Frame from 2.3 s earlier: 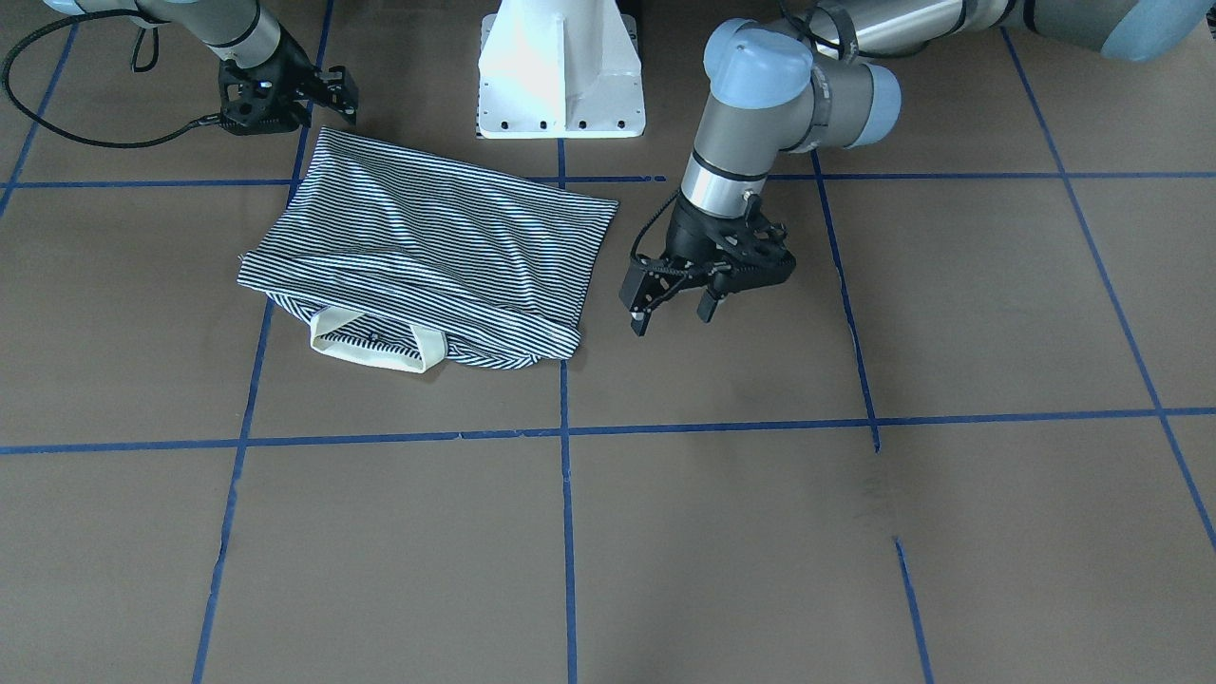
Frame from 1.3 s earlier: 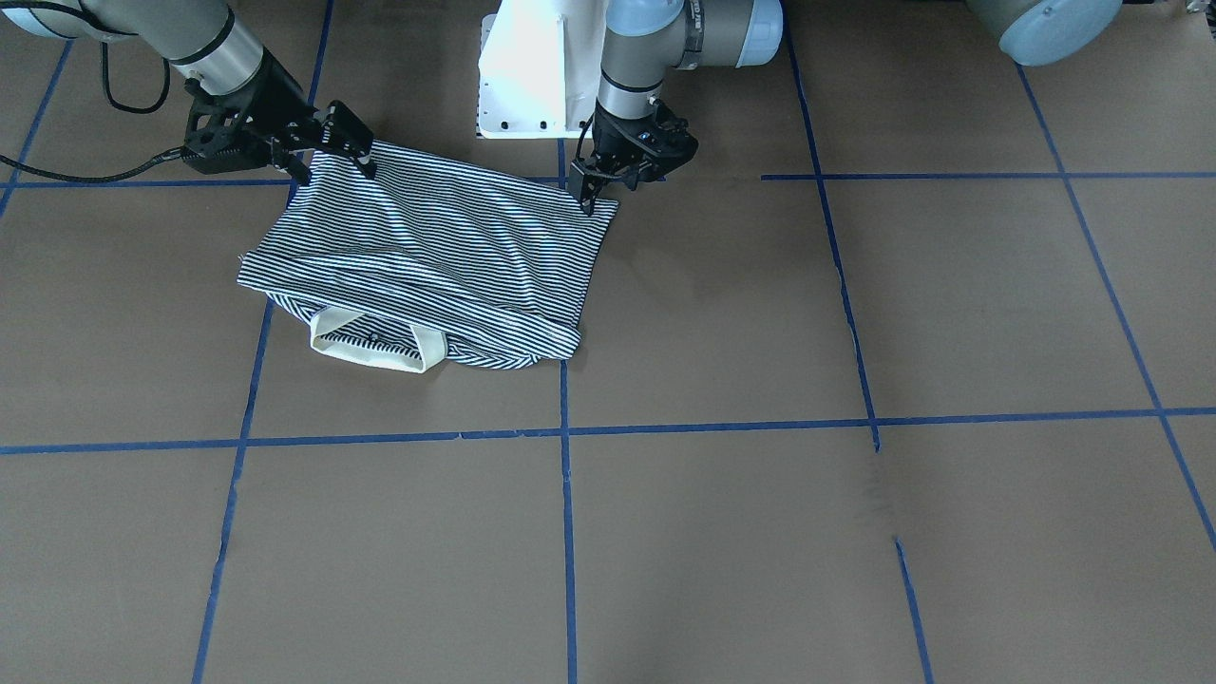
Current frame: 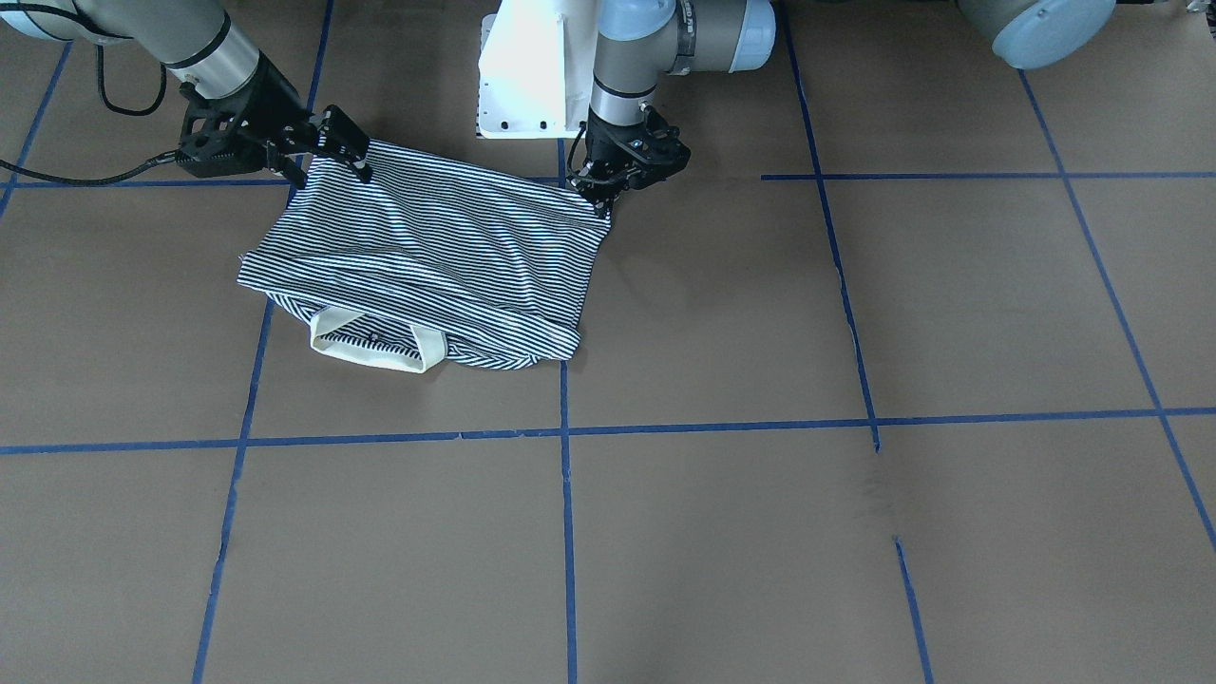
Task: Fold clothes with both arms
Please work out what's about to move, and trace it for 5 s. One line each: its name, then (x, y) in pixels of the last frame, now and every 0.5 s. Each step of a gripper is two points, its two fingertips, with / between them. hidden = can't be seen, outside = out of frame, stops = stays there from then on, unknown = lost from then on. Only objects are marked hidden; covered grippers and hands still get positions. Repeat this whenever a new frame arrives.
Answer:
striped shirt with white collar: (433, 256) (485, 293) (537, 329) (556, 365) (564, 384) stops
robot's left gripper: (602, 217)/(601, 218) (652, 290)/(651, 291) (693, 410)/(691, 411) (667, 507)/(665, 508) (687, 534)/(658, 540) (725, 503)/(653, 513) (775, 440)/(703, 444) (787, 428)/(715, 431) stops
robot's right gripper: (369, 180)/(309, 186) (369, 180)/(309, 186) (368, 180)/(309, 187) (380, 184)/(320, 191) (395, 197)/(334, 206) (416, 226)/(350, 233) (487, 245)/(418, 248) (516, 237)/(453, 239) (513, 233)/(452, 234) (508, 234)/(447, 235) (492, 234)/(431, 234)

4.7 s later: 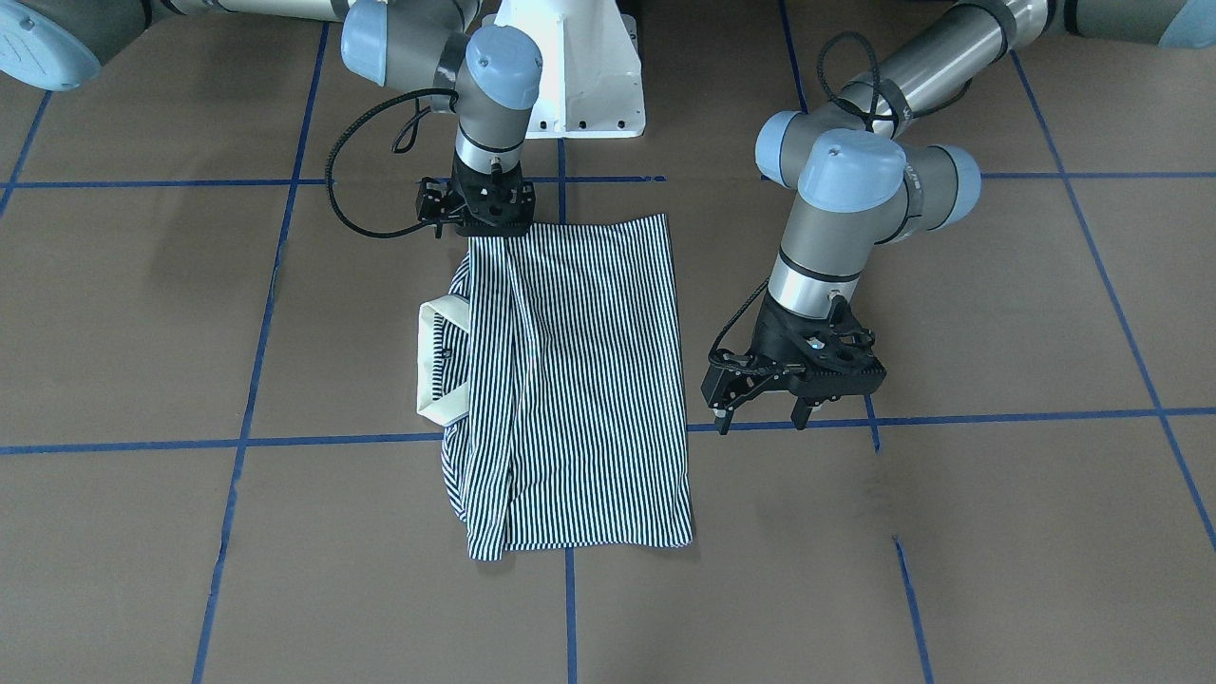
striped shirt with white collar: (564, 384) (564, 384) (564, 384) (564, 384) (564, 384) (564, 384) (564, 384) (564, 384) (541, 379) (528, 376) (528, 376)
robot's right gripper: (503, 235)/(441, 235) (484, 236)/(423, 236) (442, 243)/(379, 242) (431, 253)/(364, 254) (496, 294)/(428, 302) (497, 309)/(432, 317) (487, 305)/(423, 311) (474, 308)/(409, 314) (424, 319)/(357, 323) (390, 327)/(319, 332) (389, 356)/(315, 366)

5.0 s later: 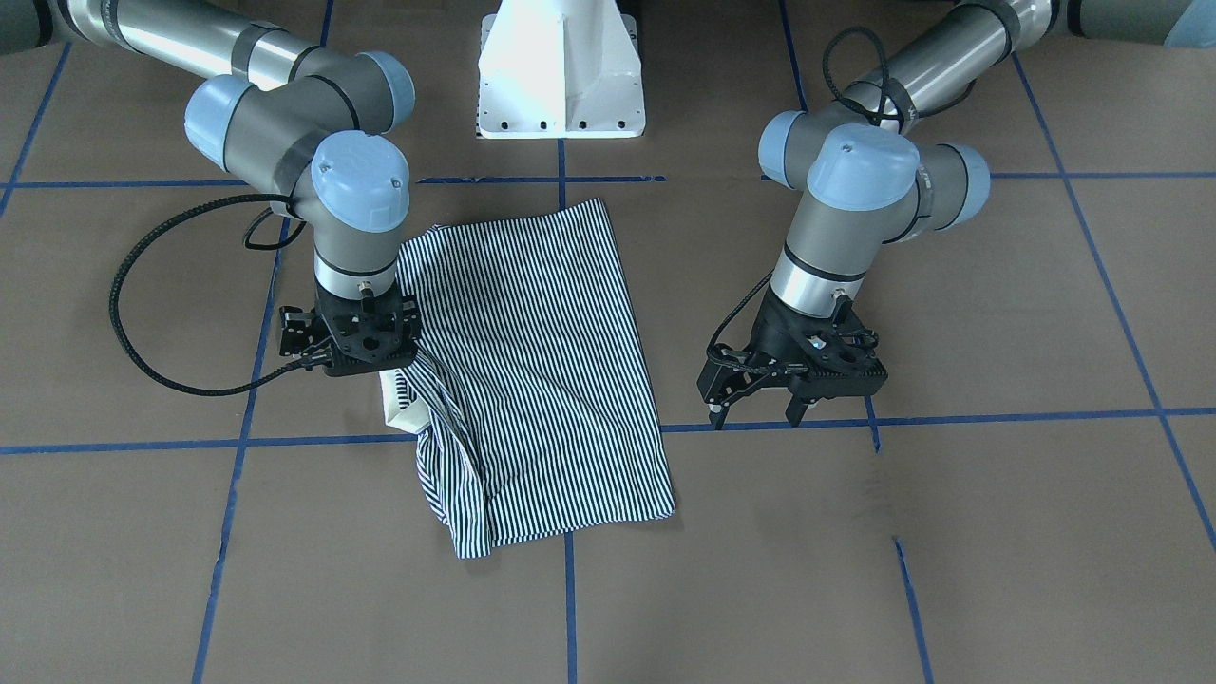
robot's left gripper: (787, 423)/(716, 425) (774, 402)/(701, 398) (765, 383)/(689, 374) (759, 372)/(683, 360) stops
robot's right gripper: (388, 355)/(313, 365) (456, 383)/(382, 398) (464, 396)/(395, 412) (464, 390)/(398, 407) (452, 397)/(384, 415) (423, 415)/(353, 434) (330, 458)/(250, 484) (386, 470)/(302, 498) (483, 473)/(409, 498) (475, 470)/(403, 493) (409, 499)/(332, 524)

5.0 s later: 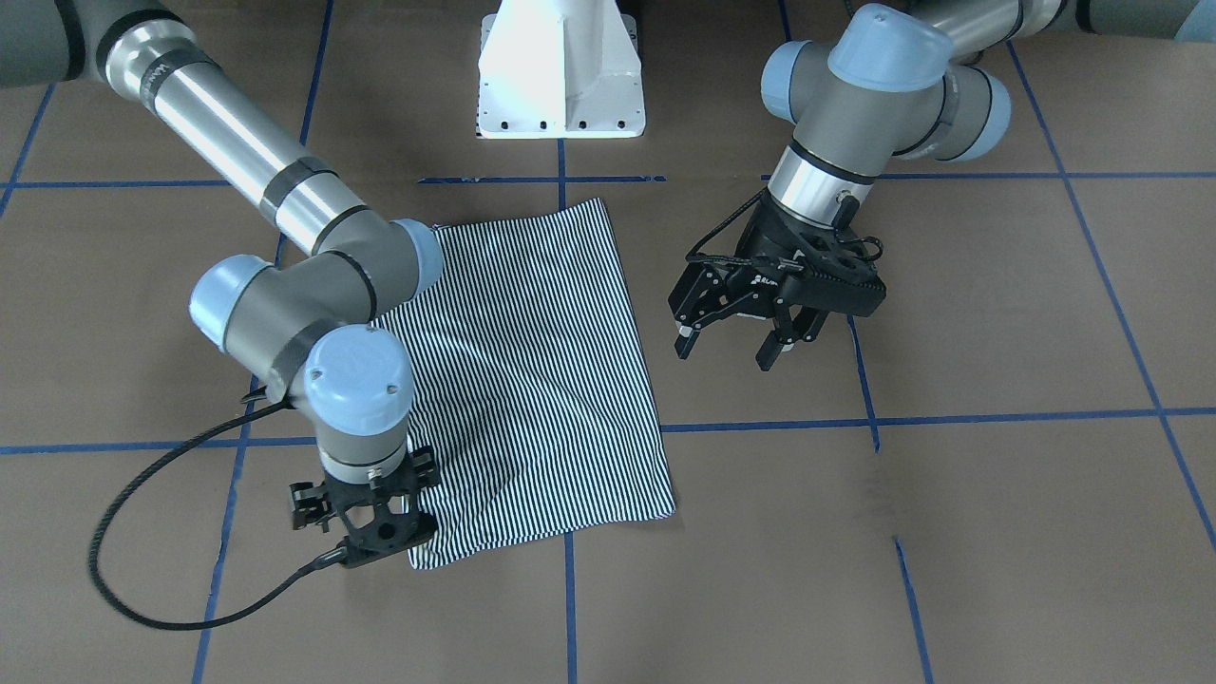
robot's left gripper: (757, 367)/(682, 355) (756, 366)/(680, 354) (729, 305)/(668, 307) (652, 233)/(602, 249) (624, 214)/(580, 235) (615, 206)/(574, 227) (602, 207)/(574, 223) (584, 215)/(583, 216) (601, 217)/(599, 218) (620, 207)/(618, 207) (622, 204)/(620, 205)
robot's right gripper: (412, 498)/(336, 522) (325, 529)/(239, 561) (335, 464)/(250, 496) (311, 367)/(230, 391) (313, 347)/(233, 370) (313, 347)/(233, 371) (312, 348)/(232, 371) (310, 349)/(230, 372) (332, 340)/(255, 350) (416, 286)/(348, 276) (477, 245)/(422, 220)

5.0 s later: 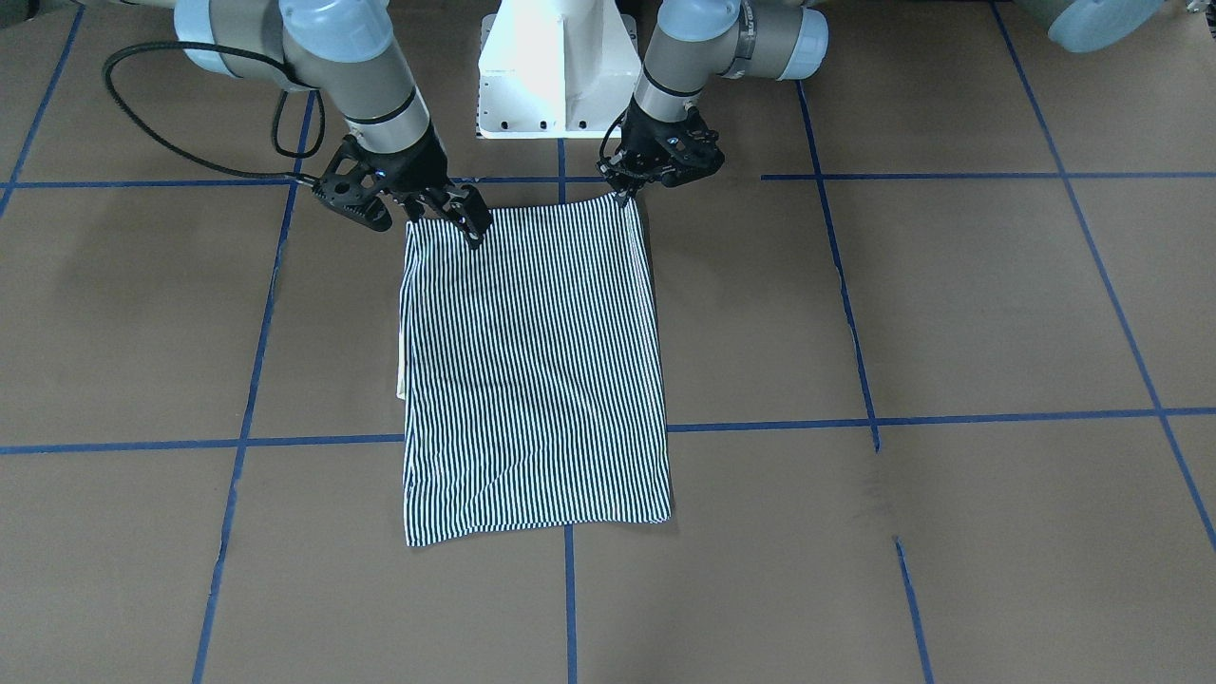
striped shirt with white collar: (532, 372) (532, 372) (532, 372) (532, 372) (532, 372) (532, 371) (532, 371) (535, 362) (541, 346) stops
robot's left gripper: (622, 204)/(620, 205) (620, 203)/(618, 203) (619, 202)/(617, 202) (618, 201)/(616, 202) (617, 201)/(615, 201) (616, 200)/(614, 201) (616, 201)/(614, 201) (614, 200)/(613, 201) (609, 183)/(608, 184) (614, 137)/(611, 137) (633, 126)/(631, 127)
robot's right gripper: (476, 245)/(421, 221) (499, 241)/(456, 209) (509, 258)/(469, 222) (497, 258)/(458, 220) (495, 255)/(457, 218) (486, 247)/(468, 230) (487, 245)/(472, 231) (484, 240)/(482, 237) (488, 226)/(486, 224) (498, 177)/(495, 175) (504, 166)/(501, 165)

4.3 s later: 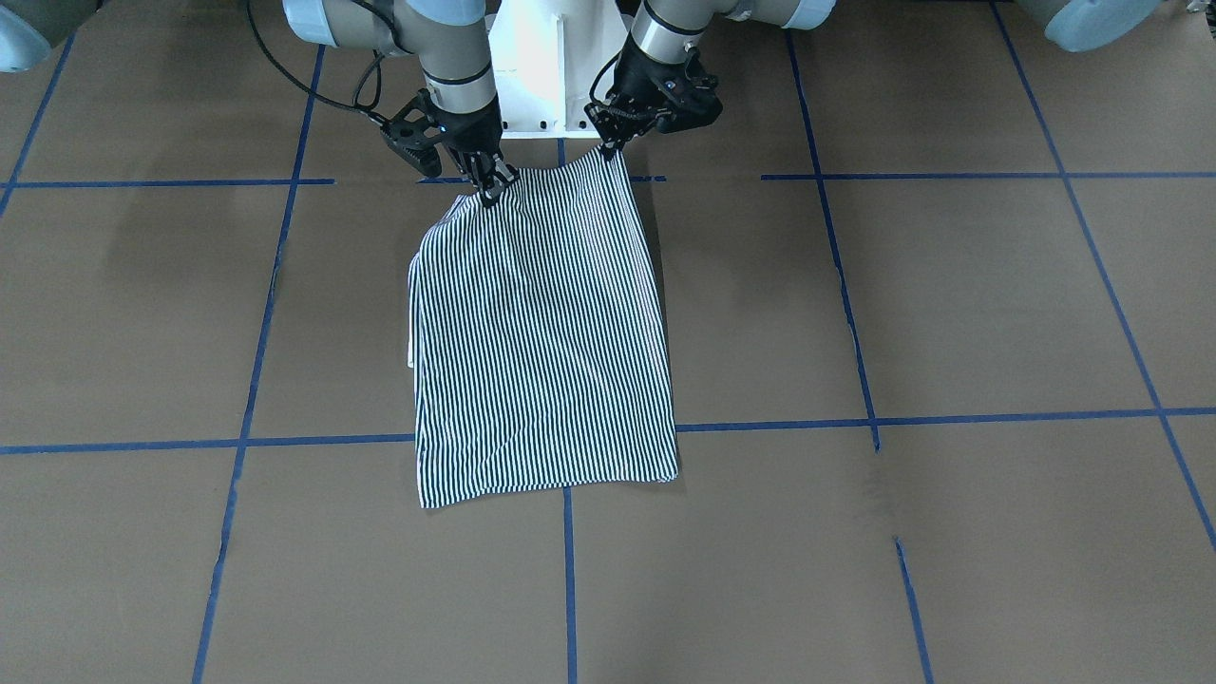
striped shirt with white collar: (543, 338) (545, 341) (546, 343) (547, 347) (551, 359) (555, 371) stops
robot's left gripper: (608, 160)/(606, 160) (626, 124)/(624, 124) (637, 149)/(634, 149) (642, 244)/(640, 245) (645, 288)/(643, 289) (728, 437)/(698, 455) (806, 464)/(748, 496) (888, 452)/(826, 476) (897, 450)/(836, 474) (895, 450)/(833, 473) (948, 443)/(882, 459)
robot's right gripper: (491, 206)/(489, 204) (504, 160)/(501, 158) (500, 199)/(497, 197) (502, 297)/(498, 296) (511, 376)/(508, 375) (508, 486)/(485, 469) (506, 512)/(444, 477) (525, 425)/(456, 402) (515, 414)/(448, 398) (451, 454)/(376, 443) (309, 492)/(219, 494)

